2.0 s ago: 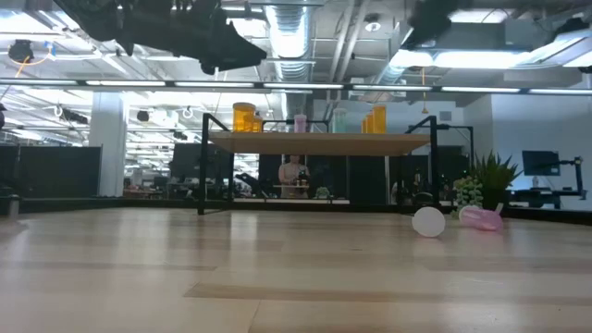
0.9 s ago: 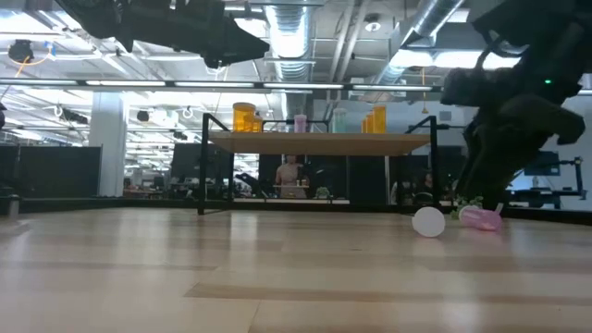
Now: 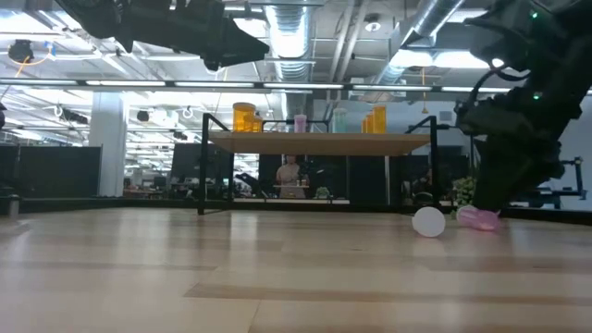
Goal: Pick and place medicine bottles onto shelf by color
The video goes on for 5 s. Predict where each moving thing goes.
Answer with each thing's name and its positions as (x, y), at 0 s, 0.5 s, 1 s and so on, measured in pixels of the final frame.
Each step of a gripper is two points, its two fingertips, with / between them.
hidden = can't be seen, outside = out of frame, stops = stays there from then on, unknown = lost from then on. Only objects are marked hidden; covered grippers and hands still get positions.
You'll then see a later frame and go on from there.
pink medicine bottle: (478, 218) (478, 219) (479, 218) (465, 194) (427, 133) (388, 72) (364, 38) (362, 43) (361, 43) (361, 43) (339, 67)
robot's left gripper: (264, 56)/(268, 50) (264, 56)/(268, 51) (264, 57)/(268, 51) (266, 53)/(269, 45) (272, 24)/(270, 12) (287, 19)/(284, 4) (335, 33)/(334, 17) (356, 37)/(351, 24) (355, 33)/(352, 25) (354, 33)/(351, 29) (344, 48)/(343, 45)
robot's right gripper: (476, 205)/(488, 211) (467, 214)/(480, 221) (493, 231)/(502, 232) (494, 226)/(497, 227) (402, 112)/(403, 120) (365, 31)/(366, 40) (358, 50)/(360, 56) stops

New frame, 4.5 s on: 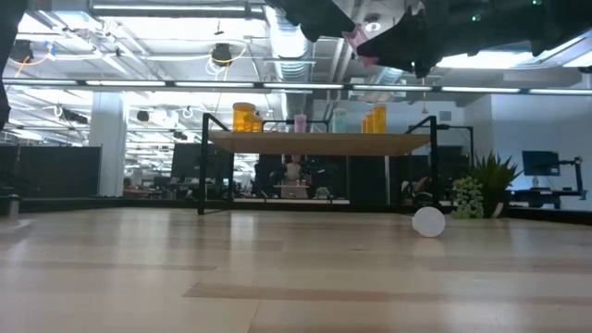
pink medicine bottle: (361, 43) (339, 67) (318, 91) (300, 98) (296, 114) (299, 123) (302, 129) (303, 131) (303, 131) (303, 130) (301, 125)
robot's left gripper: (354, 33)/(351, 29) (344, 48)/(343, 45) (316, 83)/(316, 83) (298, 83)/(299, 81) (295, 104)/(296, 102) (296, 114)/(297, 113) (295, 116)/(296, 114) (292, 117)/(293, 116) (290, 128)/(291, 126) (294, 132)/(295, 131) (293, 132)/(293, 131)
robot's right gripper: (357, 52)/(359, 58) (357, 49)/(360, 59) (358, 52)/(362, 62) (358, 54)/(362, 63) (358, 54)/(362, 64) (358, 56)/(362, 65) stops

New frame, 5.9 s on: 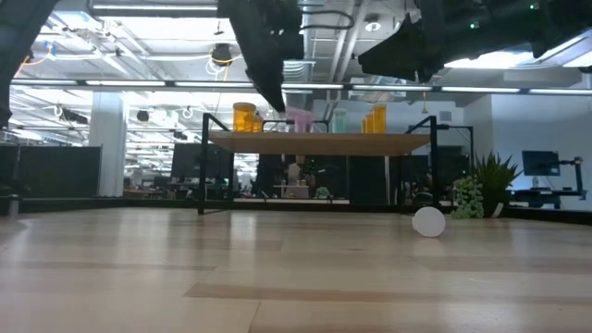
pink medicine bottle: (298, 116) (310, 79) (318, 56) (318, 57) (319, 56) (319, 57) (316, 28) hidden hidden hidden hidden
robot's left gripper: (284, 114)/(283, 112) (292, 74)/(288, 69) (302, 59)/(296, 54) (300, 60)/(294, 55) (303, 59)/(297, 54) (302, 59)/(296, 54) (295, 35)/(285, 27) outside outside outside outside
robot's right gripper: (359, 61)/(363, 70) (359, 58)/(362, 68) (354, 51)/(354, 67) (327, 44)/(330, 65) (330, 53)/(331, 67) (330, 58)/(331, 64) (329, 37)/(330, 45) outside outside outside outside

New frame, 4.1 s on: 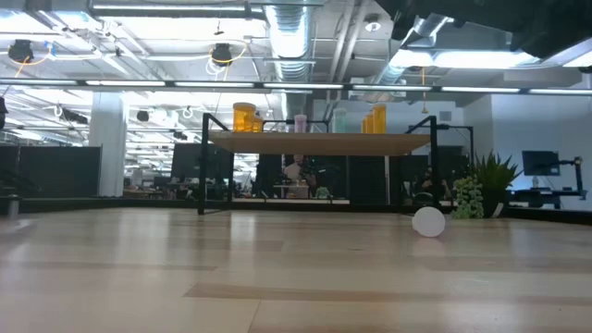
pink medicine bottle: hidden hidden hidden hidden hidden hidden hidden (294, 68) (290, 69) (304, 89) (296, 101)
robot's left gripper: outside outside outside outside outside outside (316, 13)/(315, 9) (294, 61)/(296, 59) (282, 63)/(285, 61) (297, 81)/(300, 79) (291, 95)/(292, 93)
robot's right gripper: outside outside outside outside outside outside (339, 23)/(339, 43) (350, 38)/(351, 58) stops

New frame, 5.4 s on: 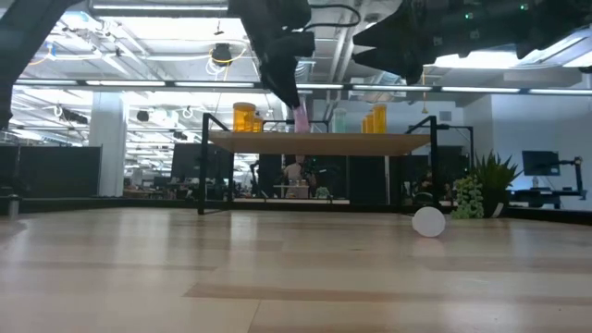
robot's left gripper: (295, 107)/(296, 105) (291, 115)/(293, 113) (294, 106)/(296, 104) (296, 104)/(298, 102) (294, 114)/(296, 112) (296, 114)/(298, 111) (293, 115)/(294, 112) (294, 115)/(296, 112) (296, 115)/(297, 112) (294, 130)/(296, 128) (278, 123)/(280, 121)
robot's right gripper: (354, 41)/(355, 60) (354, 42)/(355, 61) (353, 41)/(355, 60) (352, 45)/(355, 63) (353, 48)/(355, 65) (353, 48)/(355, 65) (353, 48)/(355, 66) (353, 49)/(355, 67) stops

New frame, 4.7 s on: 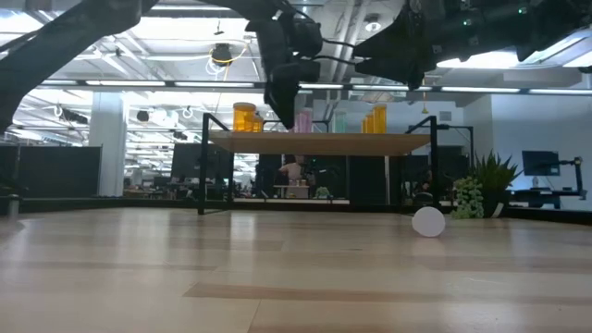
pink medicine bottle: (428, 222) (428, 222) (428, 222) (428, 222) (428, 222) (428, 222) (428, 222) (426, 222) (412, 220) (394, 216) (357, 142)
robot's left gripper: (289, 128)/(291, 126) (282, 101)/(284, 98) (302, 21)/(302, 14) (299, 25)/(298, 18) (292, 19)/(291, 10) (290, 31)/(288, 18) stops
robot's right gripper: (354, 52)/(356, 69) (354, 56)/(357, 72) (379, 55)/(376, 71) (409, 73)/(399, 87) (446, 130)/(422, 135) (466, 200)/(427, 188) (451, 228)/(411, 211) (439, 230)/(406, 215) (434, 227)/(416, 219) (423, 224)/(410, 218) (378, 161)/(372, 160)

